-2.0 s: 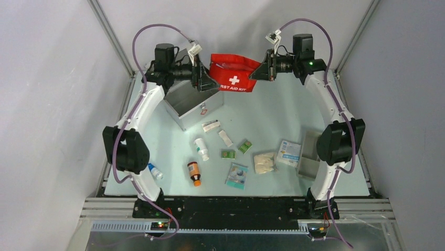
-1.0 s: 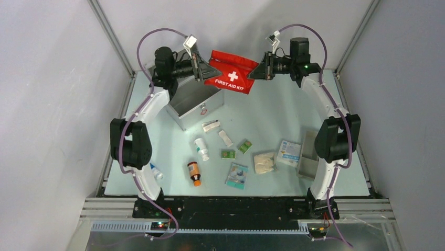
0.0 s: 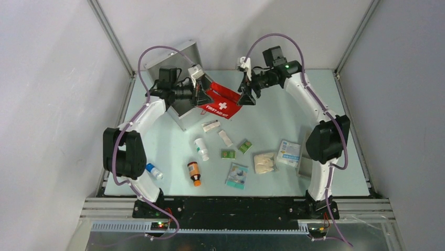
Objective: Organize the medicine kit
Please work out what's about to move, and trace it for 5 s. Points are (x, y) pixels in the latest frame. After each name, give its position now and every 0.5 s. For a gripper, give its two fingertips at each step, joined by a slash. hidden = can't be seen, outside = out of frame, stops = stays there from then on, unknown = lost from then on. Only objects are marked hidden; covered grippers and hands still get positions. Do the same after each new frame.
robot's left gripper: (214, 100)/(214, 100) (215, 100)/(215, 100) (216, 93)/(216, 94) (215, 89)/(216, 91) (217, 88)/(218, 90) (219, 88)/(219, 88) stops
robot's right gripper: (237, 104)/(238, 92) (228, 109)/(228, 98) (226, 98)/(226, 96) (230, 95)/(230, 95) (228, 96)/(228, 96) (227, 97)/(228, 94) (228, 84)/(231, 81) (219, 88)/(221, 87) (218, 84)/(221, 83) stops

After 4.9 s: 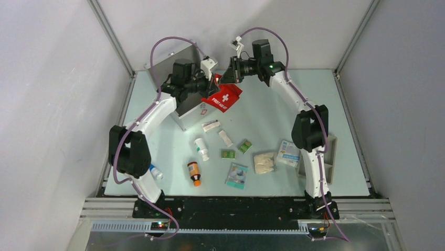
robot's right gripper: (218, 83)/(218, 83) (222, 87)/(222, 87) (224, 88)/(224, 88) (224, 87)/(224, 87) (231, 89)/(231, 89) (231, 87)/(232, 88) (224, 86)/(224, 86) (220, 83)/(220, 82) (217, 83)/(217, 82) (217, 83)/(217, 83) (220, 85)/(220, 85)

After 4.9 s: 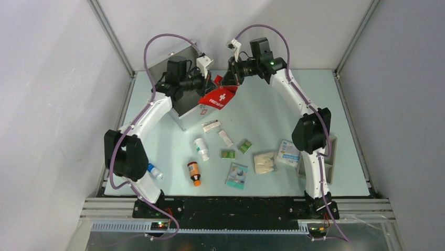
red first aid pouch: (219, 94) (218, 96) (207, 86) (195, 77) (194, 82) (197, 89) (197, 95) stops
robot's left gripper: (218, 86)/(218, 86) (217, 88)/(217, 88) (217, 85)/(217, 85) (191, 65)/(191, 65) (185, 80)/(185, 80) (189, 86)/(189, 86) (187, 98)/(187, 98) (190, 94)/(191, 94) (184, 98)/(197, 87) (176, 75)/(193, 67) (192, 104)/(205, 116)
robot's right gripper: (220, 85)/(220, 85) (231, 95)/(231, 95) (242, 98)/(244, 98) (244, 96)/(249, 95) (245, 97)/(250, 96) (246, 98)/(252, 97) (247, 100)/(252, 98) (246, 101)/(251, 99) (245, 101)/(251, 99) (247, 108)/(254, 105) (258, 128)/(264, 121)

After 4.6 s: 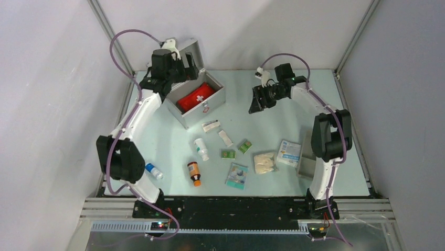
white bottle with green label: (202, 149) (202, 149) (203, 149) (203, 148) (209, 145) (208, 122) (198, 105) (185, 101) (182, 107) (181, 111) hidden
robot's left gripper: (180, 73)/(198, 71) (193, 116)/(202, 131) (205, 138)/(197, 155) (207, 139)/(199, 147) (209, 139)/(203, 146) (204, 128)/(203, 135) (179, 97)/(186, 98) (184, 103)/(191, 99) (177, 105)/(191, 95) (184, 93)/(197, 88) (198, 119)/(198, 135)
robot's right gripper: (249, 112)/(257, 109) (259, 132)/(265, 124) (255, 135)/(260, 126) (260, 140)/(265, 129) (260, 141)/(266, 130) (261, 140)/(266, 129) (260, 138)/(265, 128) stops

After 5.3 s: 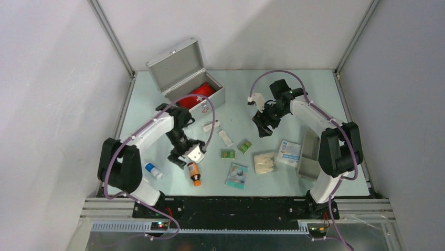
brown bottle with orange cap: (194, 173) (194, 173) (195, 173) (209, 137) (205, 84) (194, 93) (184, 104) stops
robot's left gripper: (196, 157)/(183, 169) (197, 166)/(185, 174) (199, 168)/(189, 173) (208, 134)/(203, 141) (202, 83)/(208, 86) (191, 94)/(198, 90) (185, 107)/(191, 102) (179, 106)/(193, 96) (180, 76)/(197, 69) (186, 76)/(203, 73) (186, 76)/(203, 73)
robot's right gripper: (260, 136)/(265, 126) (260, 137)/(265, 126) (262, 136)/(267, 126) (263, 134)/(269, 124) (265, 127)/(271, 117) (265, 127)/(270, 117) (264, 128)/(269, 119) (265, 132)/(270, 121) (268, 131)/(274, 120) (288, 160)/(290, 144) (288, 163)/(288, 151)

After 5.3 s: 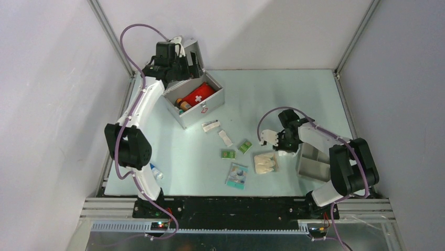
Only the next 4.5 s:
white and blue gauze packet: (286, 149) (262, 98) (217, 78) (202, 87) (199, 97) stops
bag of beige gloves: (265, 163) (265, 163) (265, 163) (265, 163) (265, 163) (265, 163) (265, 163) (265, 163) (265, 160) (250, 104)
robot's left gripper: (185, 75)/(203, 73) (180, 70)/(198, 70) (154, 73)/(175, 73) (155, 78)/(176, 77) (160, 79)/(179, 78) (175, 81)/(191, 80) (180, 80)/(196, 79) (183, 81)/(198, 80) (183, 82)/(198, 81) (180, 79)/(196, 78)
robot's right gripper: (288, 151)/(288, 149) (260, 95)/(260, 95) (218, 80)/(218, 80) (209, 83)/(208, 75) (221, 89)/(221, 73) (254, 103)/(260, 93) (271, 152)/(280, 146) (278, 162)/(283, 159) (278, 160)/(278, 160) (252, 100)/(252, 100)

